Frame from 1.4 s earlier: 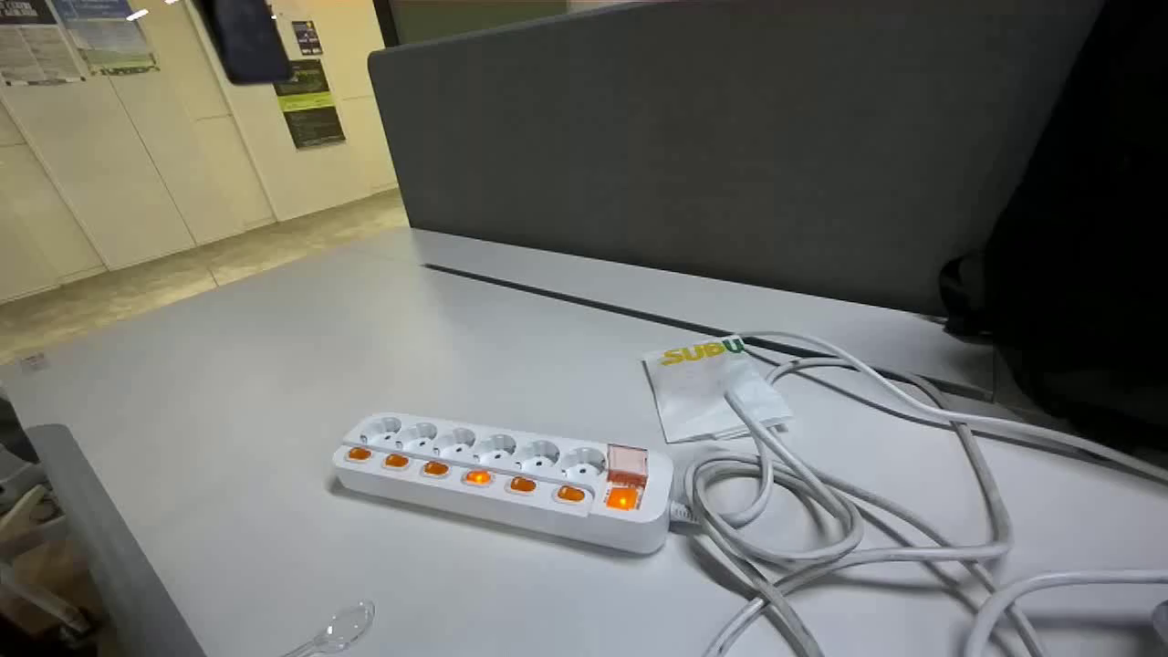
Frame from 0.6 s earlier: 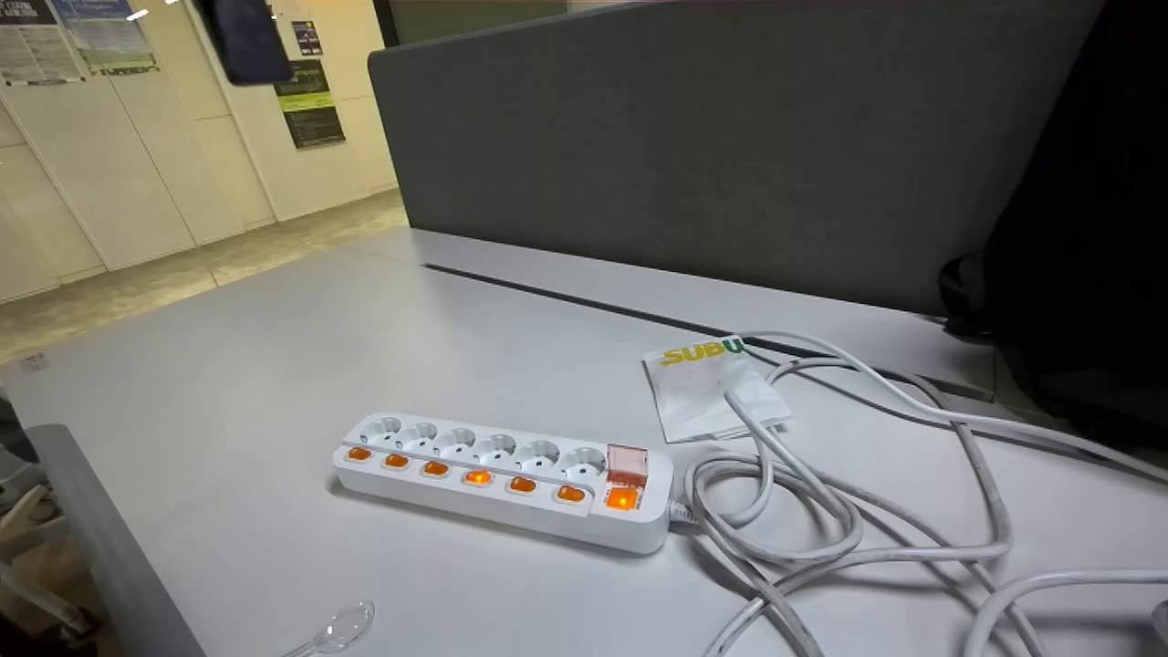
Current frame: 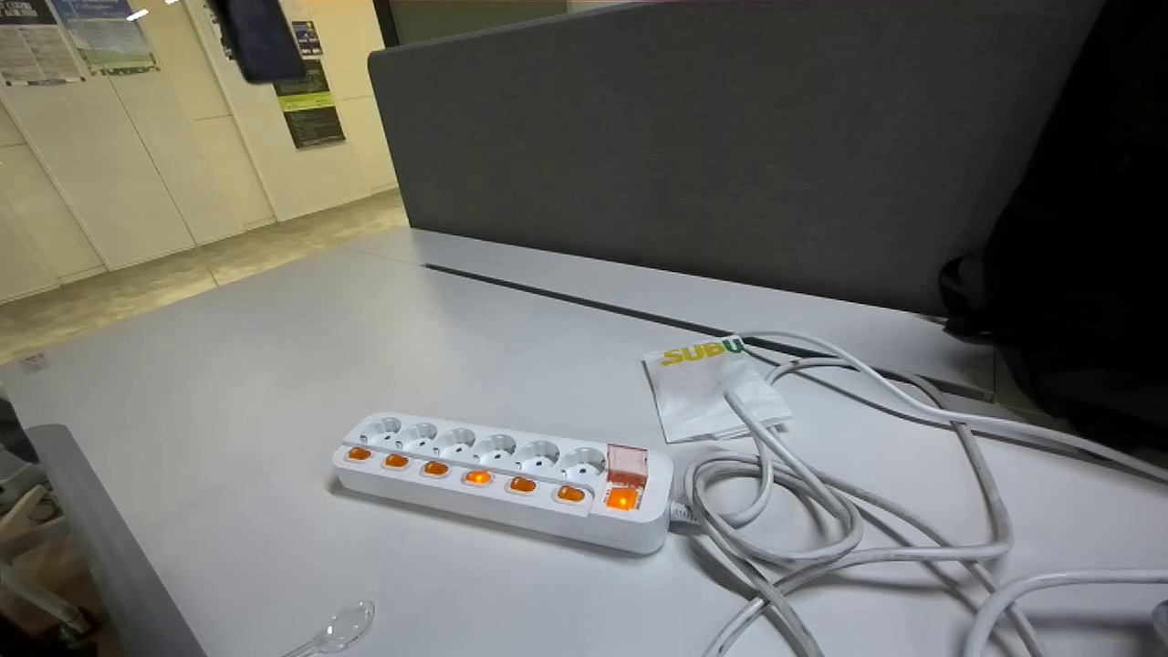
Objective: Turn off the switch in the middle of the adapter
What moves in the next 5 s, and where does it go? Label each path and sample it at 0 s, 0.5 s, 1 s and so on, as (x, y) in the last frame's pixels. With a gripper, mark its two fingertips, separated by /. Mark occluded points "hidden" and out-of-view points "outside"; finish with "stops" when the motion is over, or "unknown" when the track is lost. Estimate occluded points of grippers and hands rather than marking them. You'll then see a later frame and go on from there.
gripper: outside/(283, 72) (524, 109)/(418, 172) (494, 359)/(420, 363) (465, 433)/(441, 434) (467, 428)/(466, 428) (474, 419)/(473, 419) (482, 415)/(481, 415) (477, 460)/(476, 460) (472, 484)/(471, 484) (478, 466)/(478, 466) (480, 469)/(479, 469)

